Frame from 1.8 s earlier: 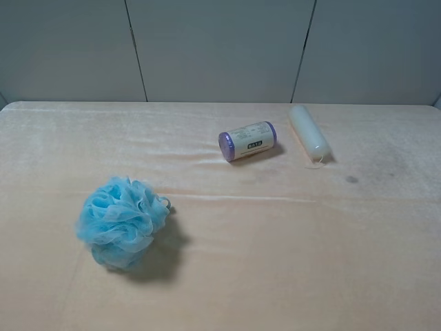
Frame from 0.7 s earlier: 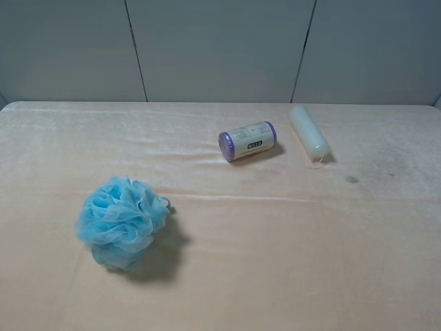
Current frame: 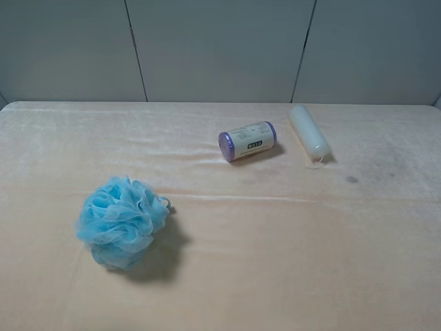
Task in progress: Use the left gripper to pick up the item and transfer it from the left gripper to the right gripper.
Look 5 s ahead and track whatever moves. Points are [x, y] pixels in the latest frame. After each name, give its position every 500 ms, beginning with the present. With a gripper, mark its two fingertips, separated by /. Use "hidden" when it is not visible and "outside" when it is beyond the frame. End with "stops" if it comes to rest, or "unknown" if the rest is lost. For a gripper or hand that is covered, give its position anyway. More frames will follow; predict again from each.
blue mesh bath sponge: [121, 222] [121, 222] [121, 222] [128, 221] [134, 210] [134, 167] [179, 136] [240, 117] [295, 148] [318, 149] [318, 143]
left gripper: outside [15, 188]/[4, 184] [123, 209]/[97, 203] [139, 219]/[120, 211] [145, 201]/[133, 196] [143, 151]/[135, 148] [184, 110]/[174, 112] [236, 81]/[226, 89] [288, 112]/[277, 120] [310, 114]/[299, 122] [319, 111]/[307, 120]
right gripper: outside outside outside outside outside outside outside outside [397, 173]/[434, 114] [339, 175]/[383, 113] [299, 178]/[333, 121]

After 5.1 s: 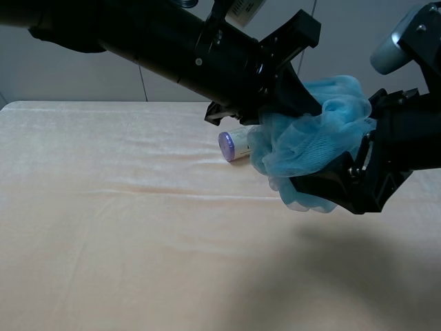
blue mesh bath sponge: [316, 142] [315, 129] [314, 127] [314, 123] [314, 120] stops
left gripper: [320, 111]/[308, 120] [327, 104]/[313, 114] [324, 105]/[303, 116] [312, 103]/[275, 121] [300, 101]/[247, 126] [302, 102]/[242, 126] [303, 109]/[239, 130] [286, 111]/[222, 131] [257, 99]/[196, 112] outside outside
right gripper: [291, 179]/[322, 124] [307, 162]/[314, 145] [309, 162]/[315, 147] [308, 159]/[315, 146] [308, 157]/[314, 144] stops

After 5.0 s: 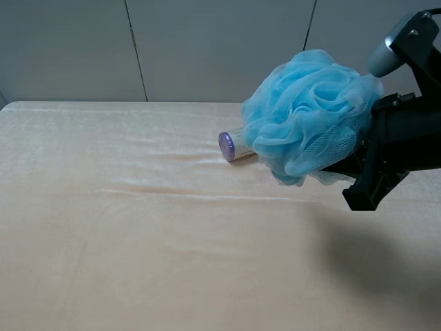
blue mesh bath sponge: [312, 119] [313, 118] [313, 118] [315, 119] [332, 134] [347, 162] [363, 191] [363, 208] [348, 212] [343, 216] [336, 223]
right gripper: [305, 157]/[312, 143] [303, 156]/[310, 143] [302, 156]/[309, 143] [301, 156]/[309, 143] [319, 170]/[326, 157] [334, 190]/[340, 177] [349, 210]/[355, 198] [350, 223]/[356, 212] [338, 227]/[344, 217] [332, 234]/[344, 225] [322, 247]/[346, 241]

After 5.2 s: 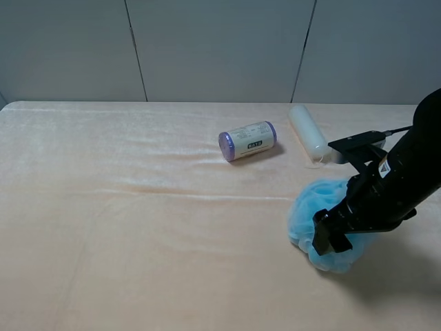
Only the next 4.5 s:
blue mesh bath sponge: [334, 225] [338, 228] [341, 228] [343, 228] [345, 228] stops
right gripper: [319, 252]/[347, 247] [329, 224]/[364, 215] [357, 177]/[399, 169] outside outside outside outside outside outside outside

